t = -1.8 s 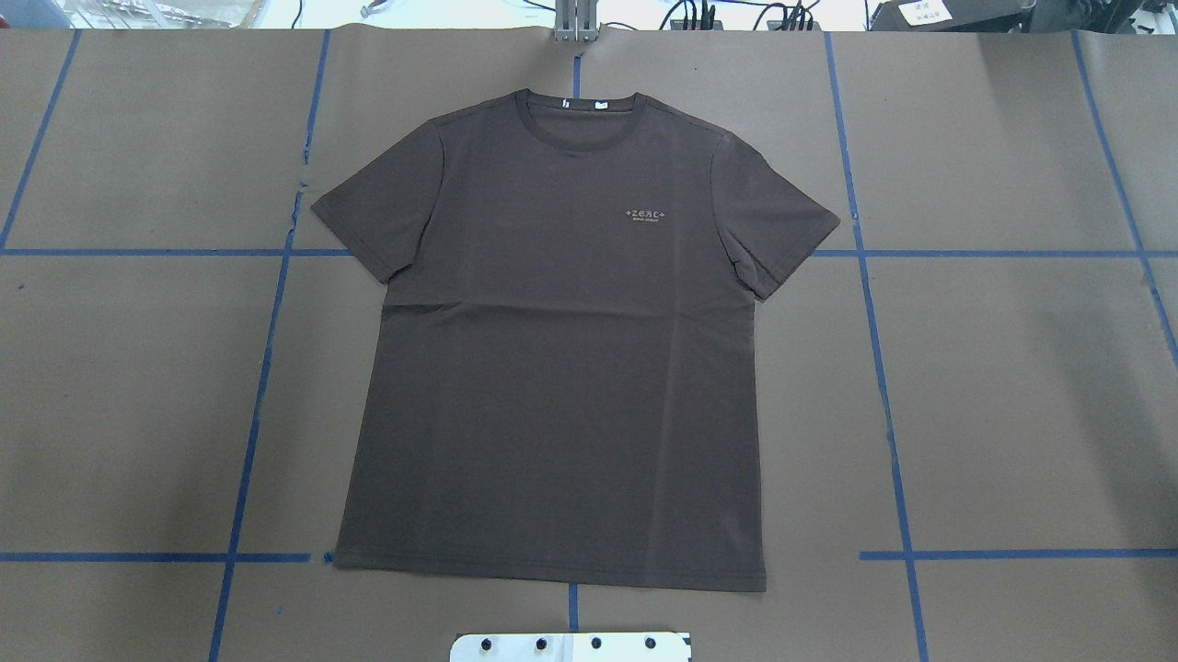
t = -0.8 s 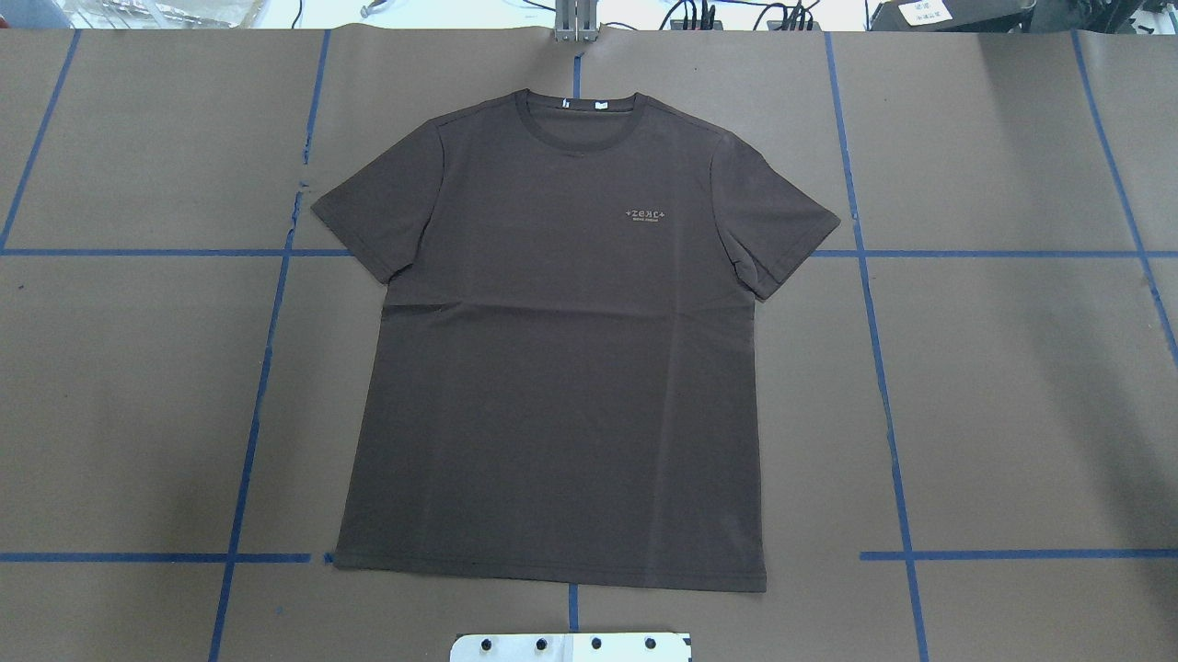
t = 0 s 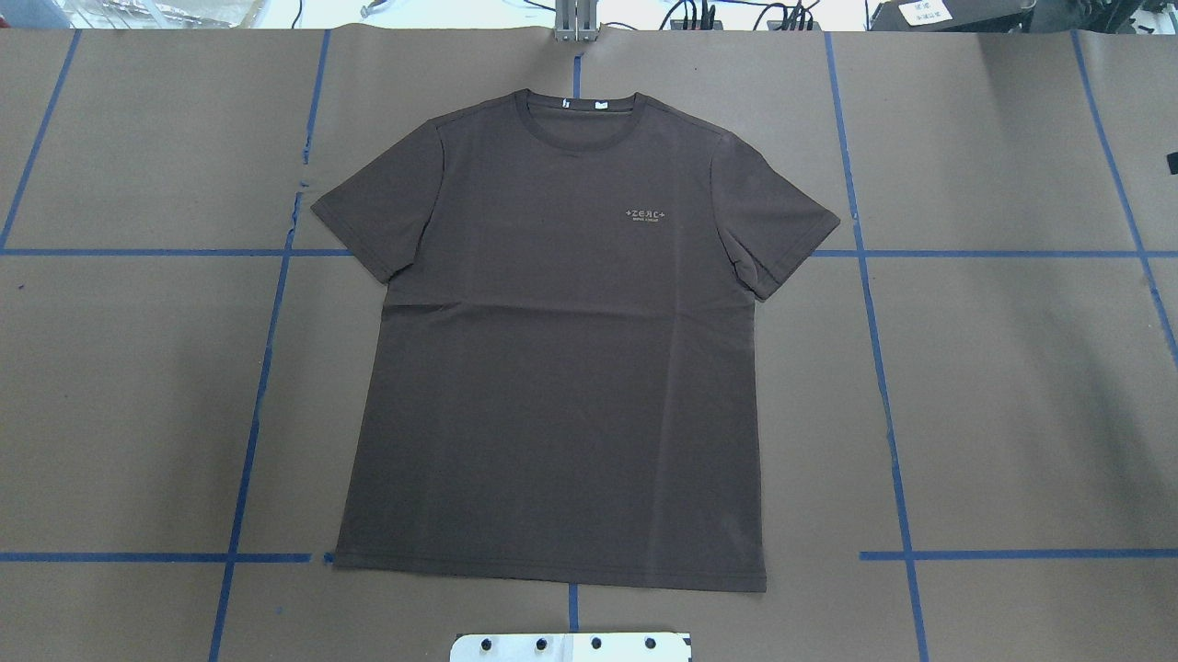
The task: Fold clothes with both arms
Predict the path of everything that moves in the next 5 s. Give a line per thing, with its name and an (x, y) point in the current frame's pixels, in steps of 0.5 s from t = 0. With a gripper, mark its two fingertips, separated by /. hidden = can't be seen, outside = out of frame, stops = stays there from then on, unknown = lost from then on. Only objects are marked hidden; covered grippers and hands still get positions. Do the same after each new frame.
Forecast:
robot's right gripper: (1167, 164)/outside (932, 158)/(995, 157) (816, 187)/(864, 188) (807, 208)/(850, 208) (805, 217)/(847, 217) (807, 219)/(842, 219) (821, 218)/(821, 218) (817, 214)/(818, 214) (761, 179)/(761, 179) (695, 173)/(695, 173) (679, 180)/(679, 180)

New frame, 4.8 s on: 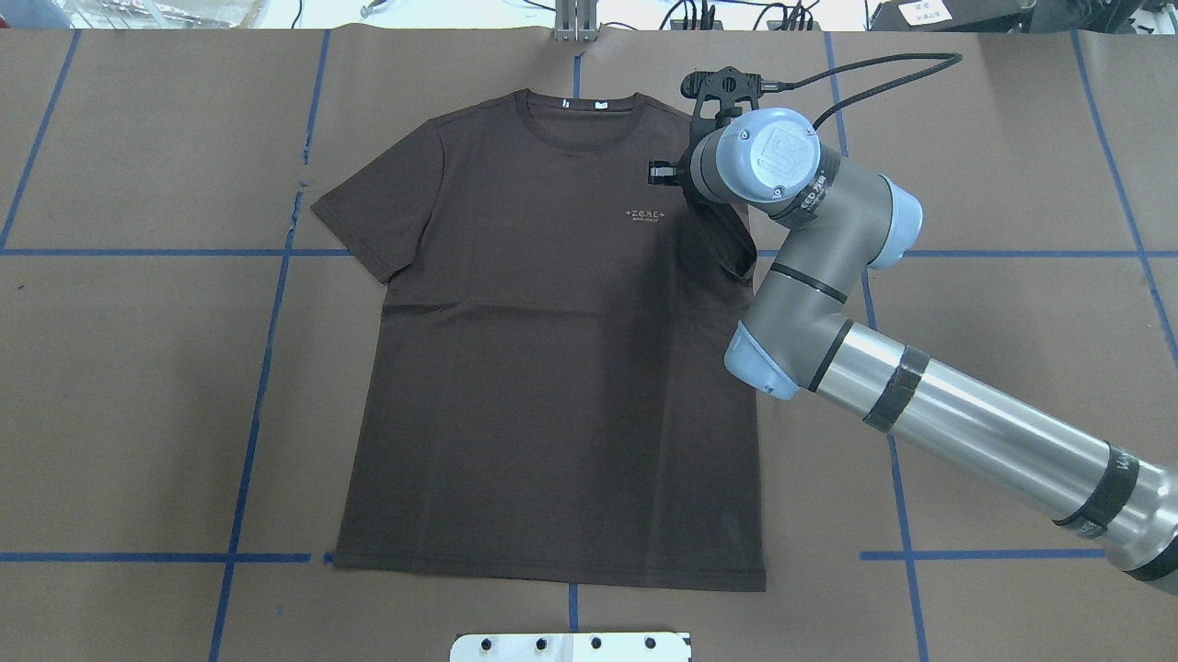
robot's left gripper: outside outside outside outside (30, 94)/(96, 115) (220, 151)/(270, 150) (286, 185)/(321, 183) (300, 195)/(335, 194) (306, 202)/(341, 201) (312, 207)/(341, 206) (328, 206)/(337, 206)
robot's right gripper: (682, 180)/(682, 180) (671, 176)/(672, 176) (653, 166)/(670, 168) (667, 118)/(729, 121) (846, 71)/(911, 66) (971, 77)/(1032, 67) (985, 83)/(1046, 73) stops

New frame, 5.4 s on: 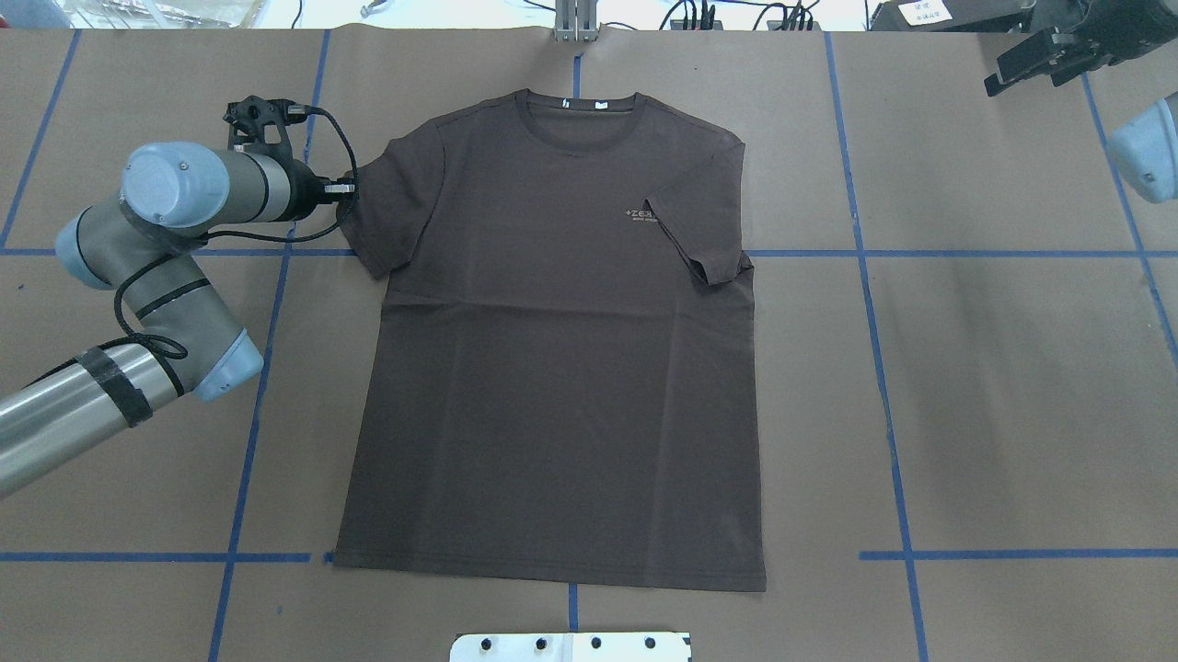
robot's left gripper: (349, 192)/(350, 192) (423, 186)/(424, 186) (444, 192)/(462, 189) (414, 198)/(480, 198) (392, 267)/(462, 267) (361, 393)/(428, 388) (344, 499)/(384, 492) (323, 552)/(364, 545) (327, 569)/(367, 563) stops
robot's right gripper: (989, 89)/(1050, 79) (989, 89)/(1050, 80) (990, 90)/(1051, 81) (936, 117)/(1000, 113) (807, 271)/(877, 282) (773, 449)/(838, 470) (758, 516)/(819, 537) (752, 529)/(814, 549) stops

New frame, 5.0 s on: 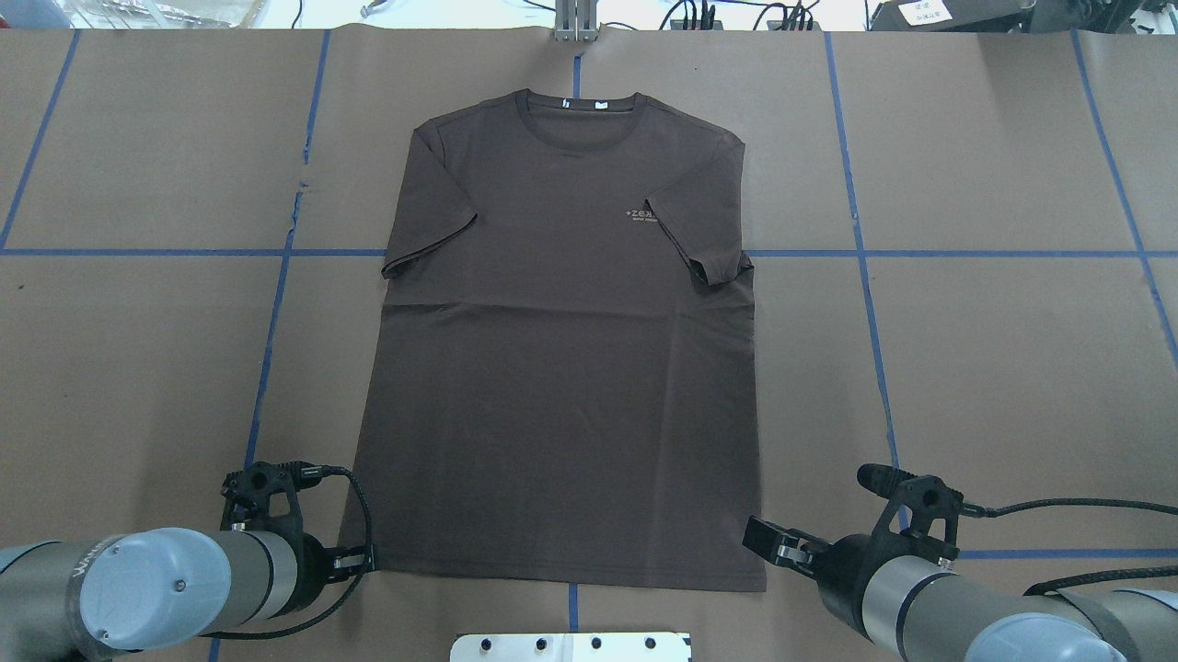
dark brown T-shirt: (563, 349) (563, 349) (563, 349) (563, 349) (563, 349) (563, 349) (563, 349) (563, 349) (563, 349) (567, 364) (572, 387)
robot's left gripper: (330, 567)/(369, 560) (327, 563)/(366, 556) (343, 561)/(360, 558) (356, 555)/(356, 555) (366, 553)/(366, 553) (369, 552)/(370, 551) (370, 551)/(371, 550) (371, 551)/(372, 550) (372, 551)/(373, 550) (377, 555)/(377, 555) (345, 598)/(346, 598)
robot's right gripper: (751, 525)/(814, 546) (751, 525)/(814, 545) (751, 525)/(814, 545) (740, 526)/(800, 548) (716, 546)/(766, 570) (724, 553)/(772, 575) (728, 559)/(775, 582) (731, 569)/(773, 589) (754, 575)/(761, 579) (758, 560)/(760, 561) (825, 590)/(827, 591)

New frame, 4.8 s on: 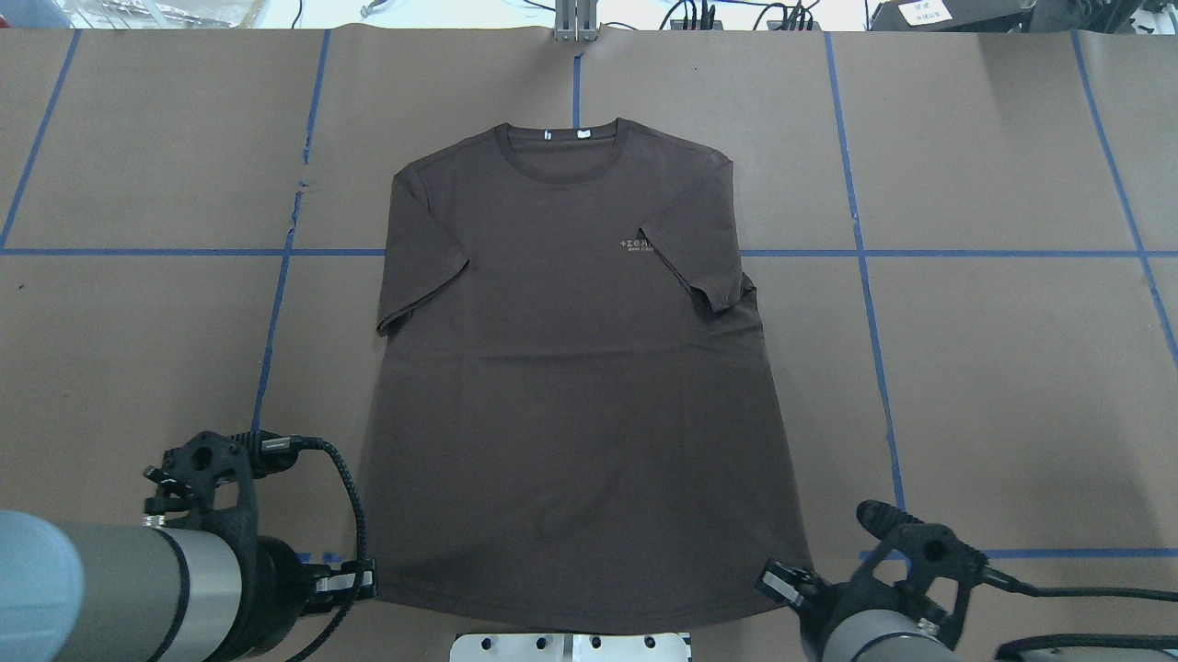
dark brown T-shirt: (572, 388) (571, 384) (569, 367) (565, 329) (561, 313) (557, 308) (558, 307) (560, 308) (561, 308) (560, 308) (552, 303)
robot's left gripper: (361, 586)/(361, 586) (332, 568)/(333, 568) (348, 396)/(348, 396) (346, 271)/(347, 271) (373, 224)/(374, 224) (379, 229)/(379, 229) (377, 230)/(381, 231) (322, 237)/(382, 246) (313, 342)/(372, 343) (364, 411)/(395, 407) (370, 421)/(396, 417)
robot's right gripper: (801, 578)/(803, 579) (840, 578)/(842, 579) (794, 419)/(796, 420) (771, 285)/(773, 286) (732, 223)/(734, 224) (720, 208)/(722, 208) (722, 205)/(726, 207) (720, 186)/(779, 200) (726, 187)/(794, 201) stops

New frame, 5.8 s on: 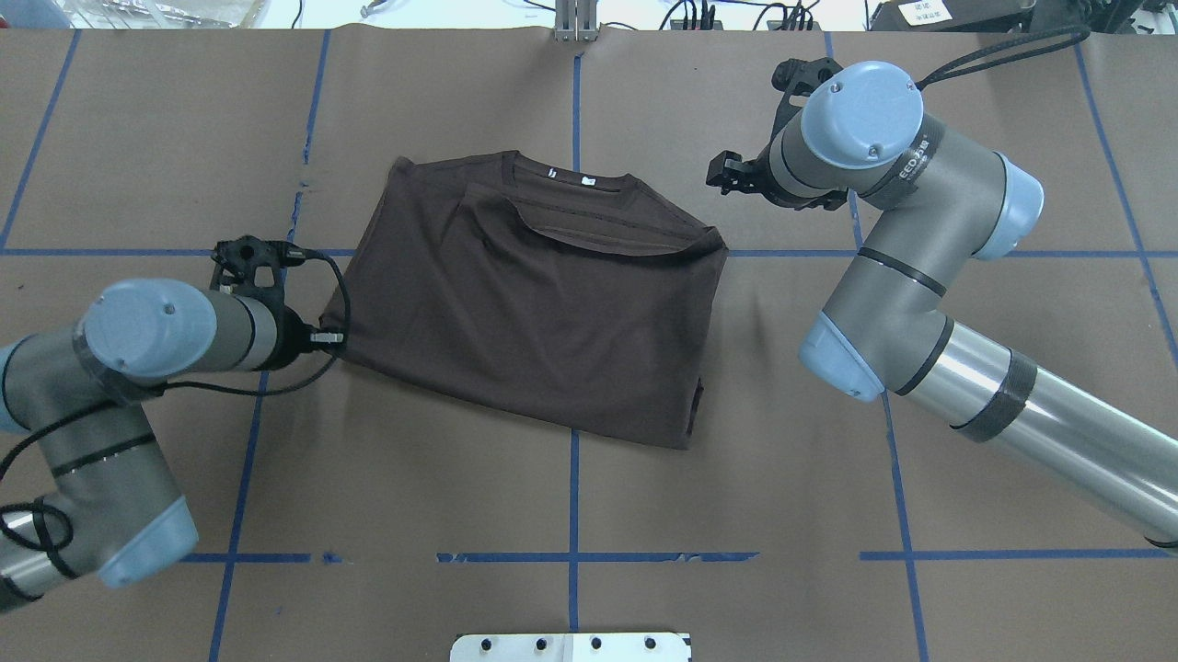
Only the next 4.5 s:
dark brown T-shirt: (537, 294) (484, 258) (473, 228) stops
robot's left gripper: (325, 336)/(326, 336) (296, 162)/(298, 162) (325, 93)/(328, 93) (270, 77)/(313, 88) (250, 77)/(312, 93) (253, 77)/(314, 93) (254, 79)/(316, 95) (253, 80)/(315, 96) (254, 81)/(316, 97) (263, 87)/(324, 101)
robot's right gripper: (727, 189)/(794, 203) (724, 188)/(792, 203) (716, 187)/(783, 202) (655, 177)/(720, 200) (591, 192)/(652, 212) (586, 220)/(636, 235) (591, 238)/(632, 250) (597, 243)/(624, 251) (612, 247)/(612, 247) (645, 282)/(645, 282)

